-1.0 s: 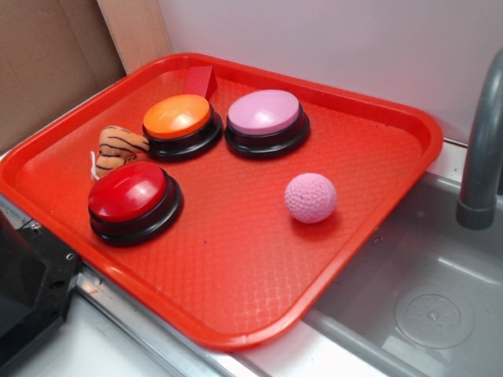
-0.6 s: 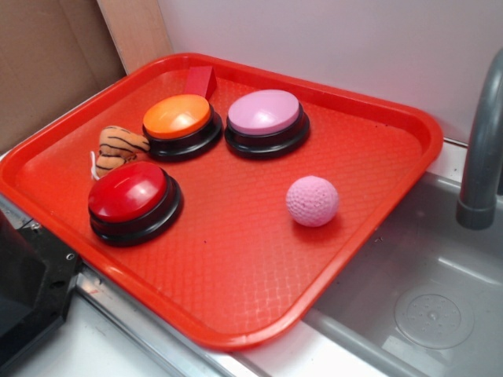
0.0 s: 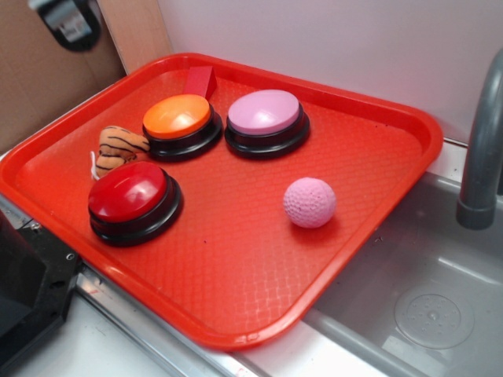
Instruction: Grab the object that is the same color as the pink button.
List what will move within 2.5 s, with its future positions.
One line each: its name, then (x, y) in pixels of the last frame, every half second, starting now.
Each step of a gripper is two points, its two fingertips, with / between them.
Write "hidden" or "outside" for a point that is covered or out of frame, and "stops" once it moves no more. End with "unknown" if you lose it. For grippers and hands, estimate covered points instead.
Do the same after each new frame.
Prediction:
pink dimpled ball: (310, 203) (309, 205) (308, 207) (309, 209) (311, 211) (281, 142)
robot's right gripper: (57, 4)/(61, 44) (199, 75)/(174, 131) (281, 142)/(256, 195) (307, 177)/(282, 229) (311, 187)/(294, 226) (262, 114)/(261, 142)

